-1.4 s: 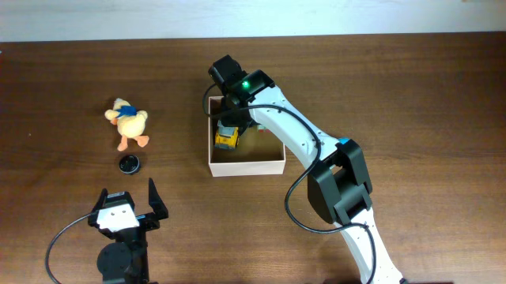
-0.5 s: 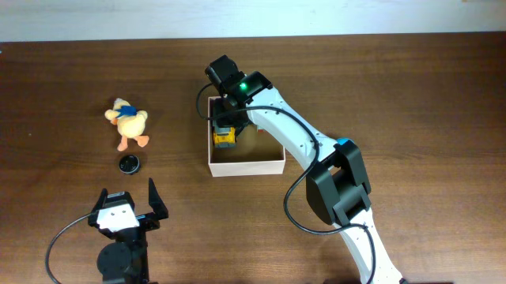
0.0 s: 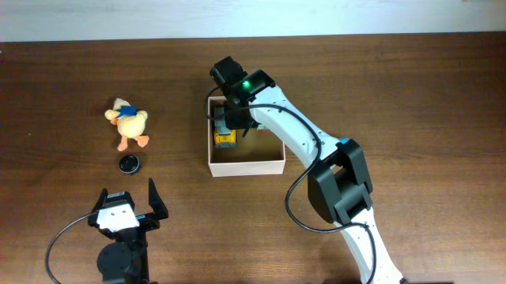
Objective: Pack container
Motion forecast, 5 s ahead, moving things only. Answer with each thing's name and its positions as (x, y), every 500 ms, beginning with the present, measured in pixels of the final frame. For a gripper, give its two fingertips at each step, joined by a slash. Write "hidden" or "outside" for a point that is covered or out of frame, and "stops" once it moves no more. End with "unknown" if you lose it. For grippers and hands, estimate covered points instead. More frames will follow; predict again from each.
blue ball: (344, 148) (344, 148) (344, 148) (344, 149) (346, 151) (347, 152) (336, 133) (318, 99) (294, 96) (268, 112) (247, 125)
robot's right gripper: (244, 122)/(245, 121) (265, 91)/(274, 90) (338, 97)/(351, 98) (336, 136)/(348, 137) (335, 150)/(350, 151) (344, 151)/(347, 151) (344, 146)/(345, 146) (337, 91)/(338, 91) (260, 97)/(260, 97) (248, 111)/(249, 111) (247, 114)/(247, 114)

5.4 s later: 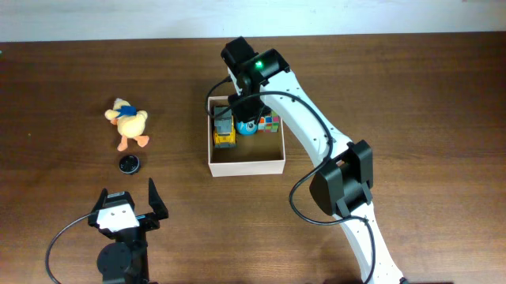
robot's left gripper: (107, 190)/(149, 180) (107, 190)/(149, 180) (107, 190)/(149, 180) (107, 190)/(149, 180) (102, 182)/(143, 171) (93, 123)/(138, 113) (104, 103)/(145, 93) (114, 138)/(152, 127) (98, 111)/(131, 99) (108, 122)/(138, 110) (113, 115)/(132, 107)
robot's right gripper: (244, 117)/(251, 115) (288, 71)/(312, 66) (364, 73)/(396, 75) (360, 89)/(397, 94) stops

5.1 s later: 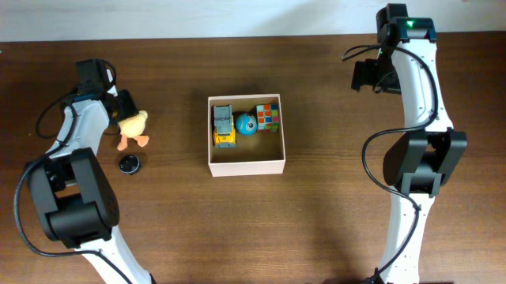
small black round cap: (130, 164) (130, 164) (130, 164) (130, 164) (130, 164) (130, 164) (130, 164) (130, 164) (129, 158) (138, 128) (173, 81)
robot's left gripper: (114, 114)/(131, 108) (119, 110)/(135, 103) (116, 107)/(135, 99) (117, 126)/(138, 117) (109, 145)/(134, 136) (116, 167)/(140, 160) (121, 172)/(145, 165) (125, 165)/(141, 161) (127, 167)/(143, 163) (110, 118)/(129, 113) (172, 73)/(191, 74)

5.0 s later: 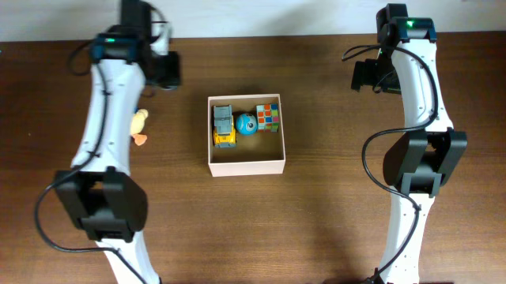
small black round cap: (168, 80) (230, 103) (238, 139) (228, 141) (224, 141) (224, 146) (223, 156) (220, 156) stops
robot's left gripper: (166, 74)/(185, 74) (230, 95)/(248, 98) (233, 135)/(251, 140) (219, 137)/(236, 141) (218, 136)/(235, 140) (217, 136)/(235, 140) (216, 135)/(237, 141) (226, 98)/(249, 104) (180, 84)/(205, 87) (101, 100)/(121, 90) (113, 117)/(129, 108)

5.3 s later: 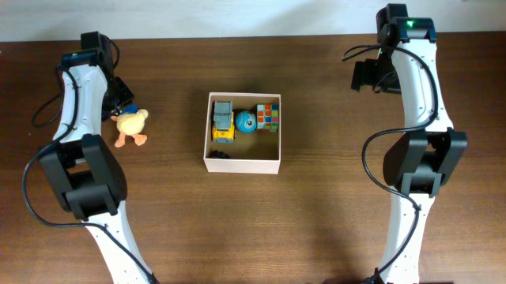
yellow plush duck: (130, 120) (127, 119) (145, 107) (195, 76) (225, 80) (241, 108) (257, 136) (260, 142) (259, 142) (259, 142) (256, 146)
robot's left gripper: (111, 117)/(122, 110) (120, 117)/(120, 117) (108, 83)/(108, 83) (174, 51)/(174, 52) (226, 72)/(226, 73) (245, 105)/(245, 105) (257, 135)/(257, 135) (257, 142)/(257, 142) (258, 134)/(258, 134) (255, 132)/(255, 132) (254, 139)/(255, 139)

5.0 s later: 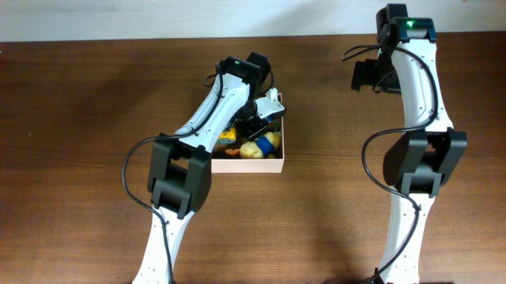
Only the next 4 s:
robot's left gripper: (254, 139)/(255, 139) (251, 134)/(258, 142) (255, 114)/(265, 126) (258, 103)/(268, 116) (216, 29)/(250, 51) (141, 49)/(183, 61) (142, 49)/(184, 61) (121, 20)/(169, 29) outside

